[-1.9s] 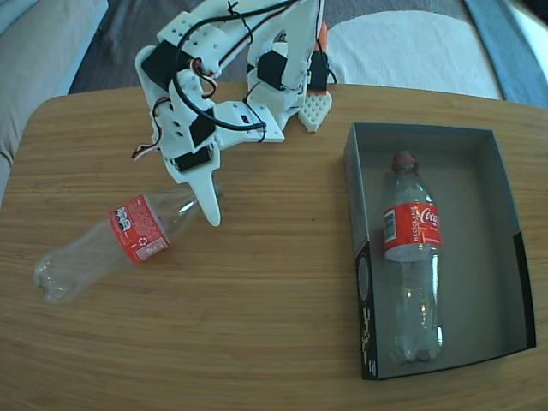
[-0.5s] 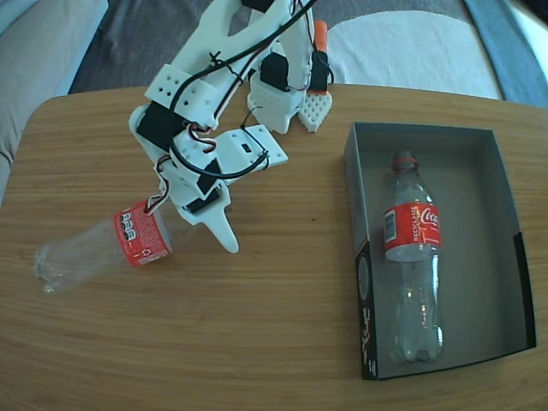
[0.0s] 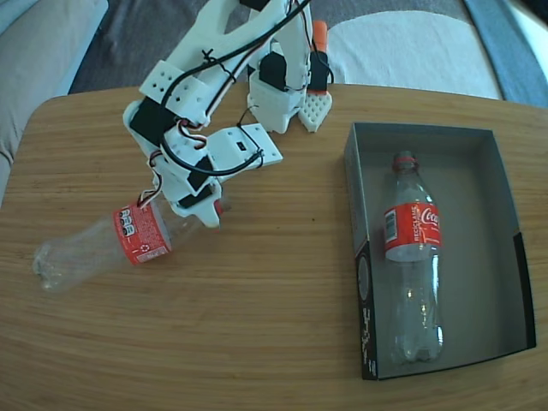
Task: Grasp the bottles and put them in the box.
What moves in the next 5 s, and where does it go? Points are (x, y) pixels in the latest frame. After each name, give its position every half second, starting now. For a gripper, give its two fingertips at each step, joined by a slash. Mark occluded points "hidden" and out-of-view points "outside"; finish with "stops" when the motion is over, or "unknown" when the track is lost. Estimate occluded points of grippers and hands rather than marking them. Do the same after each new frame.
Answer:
clear plastic bottle with red label: (122, 241) (101, 249) (85, 255) (104, 264) (122, 282) (200, 300) (362, 305) (475, 273) (504, 222) (514, 189) (511, 191)
gripper: (203, 197)/(218, 226) (202, 196)/(209, 211) (167, 218)/(175, 234) (212, 186)/(226, 201) (235, 192)/(254, 205) (266, 199)/(288, 210) (338, 199)/(363, 203) (419, 178)/(444, 174) (452, 156)/(475, 152) (458, 146)/(478, 141) (457, 131)/(475, 125)

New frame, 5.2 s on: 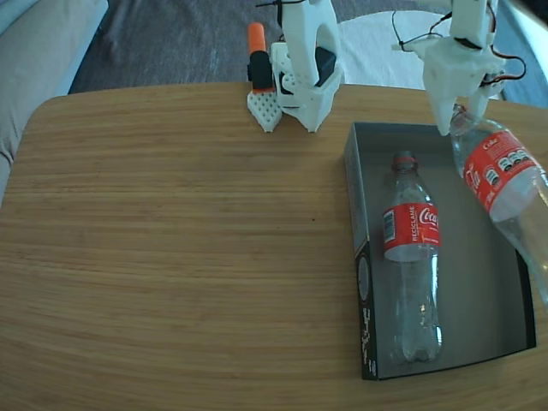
clear plastic bottle with red label: (510, 197) (483, 231) (476, 251) (491, 246) (493, 229) (496, 227) (500, 231) (494, 240) (488, 248) (484, 253) (472, 255)
gripper: (449, 133)/(466, 128) (420, 147)/(437, 144) (421, 149)/(439, 149) (449, 149)/(467, 149) (458, 125)/(475, 128) (468, 129)/(484, 131) (463, 139)/(478, 142) (461, 148)/(476, 151) (457, 156)/(471, 159) (454, 161)/(467, 165) (451, 164)/(470, 170)

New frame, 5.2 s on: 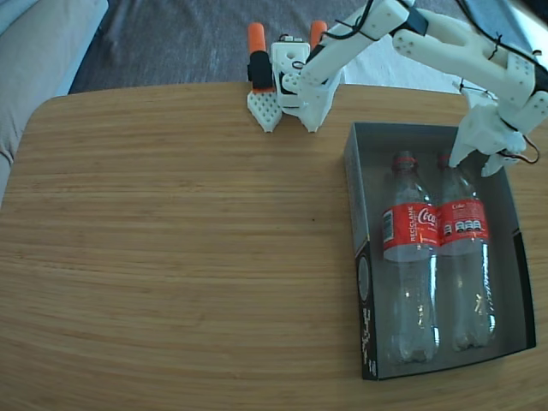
gripper: (453, 164)/(479, 172) (453, 167)/(487, 178) (456, 172)/(495, 185) (465, 183)/(517, 202) (405, 217)/(464, 258) (306, 220)/(340, 278) (232, 211)/(198, 267) (255, 197)/(232, 252) (309, 188)/(310, 241) (306, 180)/(308, 227) (297, 191)/(295, 233)

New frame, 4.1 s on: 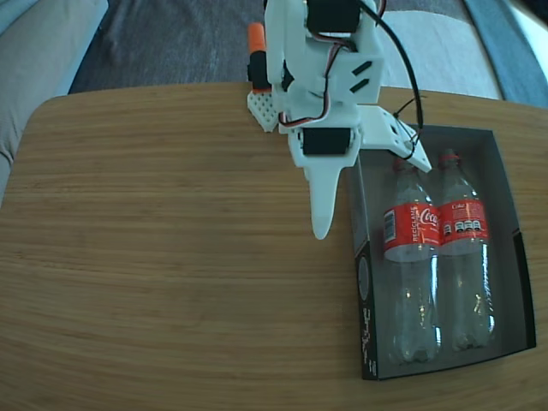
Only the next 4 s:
gripper: (312, 184)/(317, 236) (299, 181)/(298, 226) (297, 197)/(295, 238) (287, 195)/(281, 233) (281, 194)/(272, 229) (283, 193)/(278, 223) (284, 189)/(280, 215) (284, 187)/(284, 188) (284, 187)/(284, 188)

